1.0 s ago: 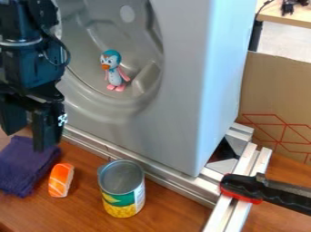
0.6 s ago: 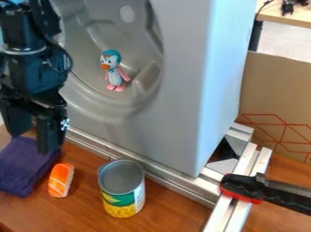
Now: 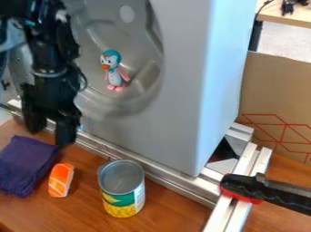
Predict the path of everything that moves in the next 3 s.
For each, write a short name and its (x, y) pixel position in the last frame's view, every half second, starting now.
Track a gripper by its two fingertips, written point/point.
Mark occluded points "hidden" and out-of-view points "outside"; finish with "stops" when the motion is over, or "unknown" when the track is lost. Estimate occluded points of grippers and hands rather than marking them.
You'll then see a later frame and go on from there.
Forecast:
green and yellow corn can: (122, 188) (124, 190) (131, 195) (139, 201) (147, 207) (154, 210) (156, 211)
black robot gripper: (35, 132)/(64, 145) (43, 140)/(69, 158) (59, 153)/(83, 171) (75, 165)/(97, 185) (91, 177)/(111, 199) (91, 177)/(111, 199) (72, 173)/(96, 197)

